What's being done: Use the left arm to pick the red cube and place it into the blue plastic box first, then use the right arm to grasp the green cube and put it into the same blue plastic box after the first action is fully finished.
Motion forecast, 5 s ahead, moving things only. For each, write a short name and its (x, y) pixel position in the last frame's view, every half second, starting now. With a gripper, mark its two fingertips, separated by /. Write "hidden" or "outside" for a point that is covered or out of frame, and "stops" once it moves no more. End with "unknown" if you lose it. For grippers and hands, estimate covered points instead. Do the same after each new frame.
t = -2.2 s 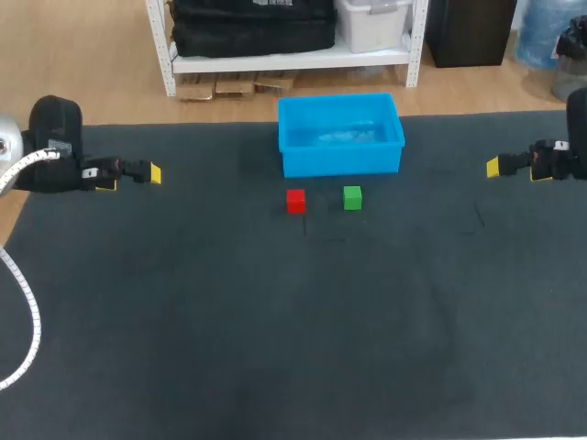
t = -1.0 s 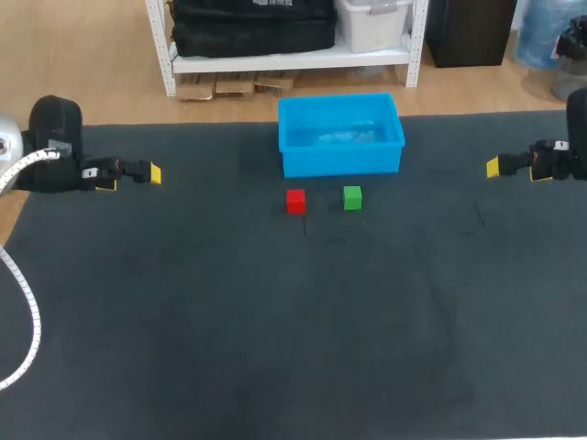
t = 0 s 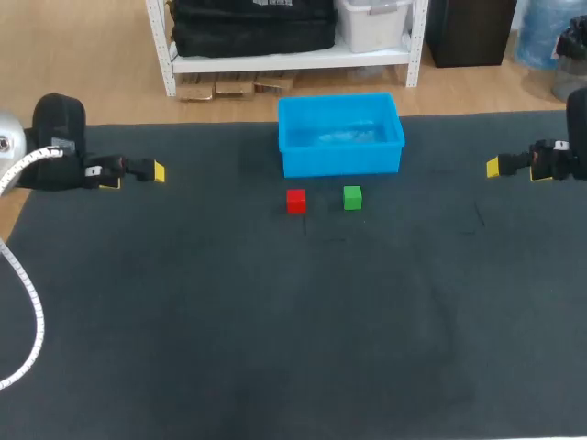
left gripper: (119, 183)/(164, 174) (126, 180)/(172, 170) (144, 173)/(193, 163) (164, 167)/(217, 158) (190, 166)/(245, 159) (208, 166)/(264, 161) (224, 164)/(280, 159) (237, 163)/(293, 158) (250, 164)/(305, 159) (258, 168)/(312, 165) (262, 178)/(315, 177)

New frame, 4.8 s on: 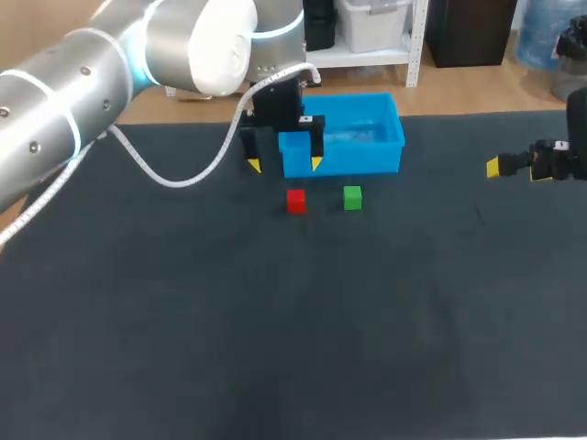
red cube: (296, 202) (296, 202) (296, 202) (296, 202) (296, 202) (296, 202) (295, 201) (291, 199) (293, 191) (291, 176) (283, 160)
left gripper: (260, 173)/(314, 171) (263, 184)/(316, 184) (264, 193)/(316, 193) (264, 202)/(316, 201) (265, 207)/(316, 206) (264, 213)/(315, 210) (268, 212)/(313, 211) (280, 210)/(302, 209) (284, 201)/(303, 201) (281, 187)/(301, 187) (273, 172)/(295, 171)

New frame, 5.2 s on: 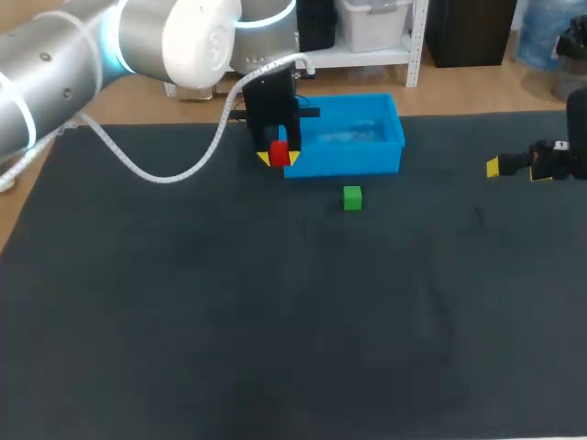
red cube: (280, 154) (276, 132) (275, 109) (283, 87) (291, 68) (298, 56) (303, 50) (305, 48) (306, 55) (307, 71) (308, 97)
left gripper: (270, 166)/(292, 165) (267, 145)/(289, 144) (265, 123)/(288, 122) (272, 99)/(295, 100) (280, 80)/(303, 82) (289, 68)/(311, 70) (293, 62)/(315, 64) (296, 60)/(318, 62) (297, 67)/(319, 68) (298, 82)/(320, 83) (297, 99)/(321, 100)

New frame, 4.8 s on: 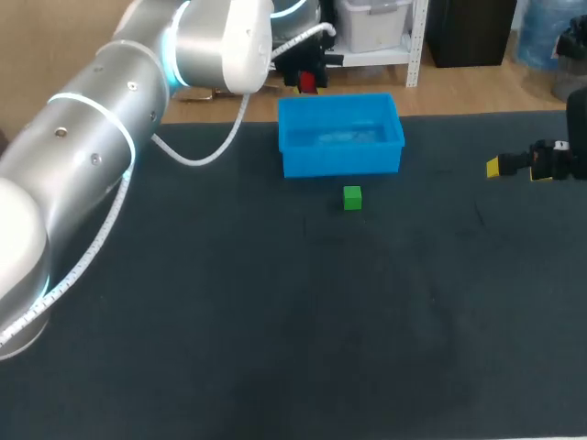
red cube: (307, 83) (310, 119) (311, 148) stops
left gripper: (298, 93)/(319, 94) (295, 106)/(324, 108) (289, 116)/(330, 119) (284, 116)/(333, 120) (275, 114)/(326, 118) (261, 114)/(312, 117) (249, 128)/(300, 130) (240, 139)/(290, 141) (230, 148)/(279, 151) (218, 155)/(266, 161) (209, 160)/(253, 170)

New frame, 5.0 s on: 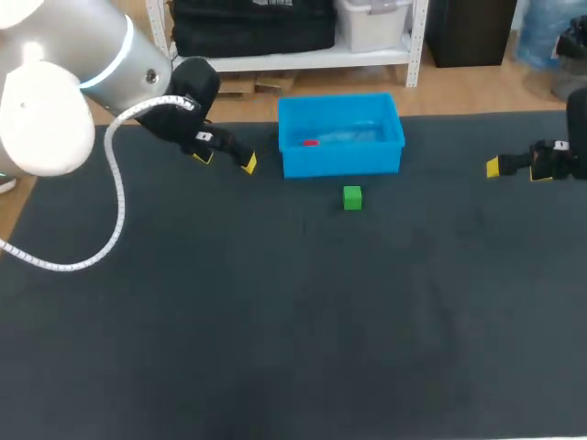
left gripper: (209, 160)/(253, 170) (198, 166)/(239, 177) (193, 168)/(234, 181) stops
right gripper: (487, 170)/(531, 175) (487, 170)/(531, 175) (487, 170)/(531, 175) (483, 171)/(527, 176) (459, 175)/(504, 178) (428, 176)/(475, 177) (398, 177)/(446, 176) (372, 180)/(421, 177) (353, 185)/(403, 180) (340, 190)/(391, 184) (333, 195)/(384, 189)

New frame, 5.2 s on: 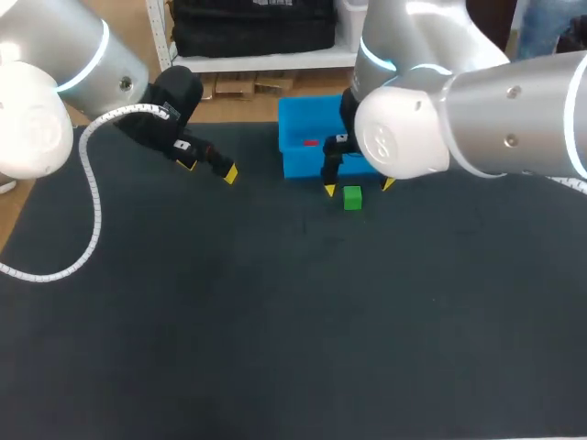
right gripper: (331, 196)/(382, 191) (330, 201)/(382, 194) (329, 203)/(380, 197) (328, 204)/(379, 200) (327, 206)/(377, 202) (326, 207)/(375, 203) (325, 208)/(374, 203) (333, 207)/(367, 203) (342, 206)/(363, 203) (346, 202)/(366, 199) (349, 196)/(369, 193)

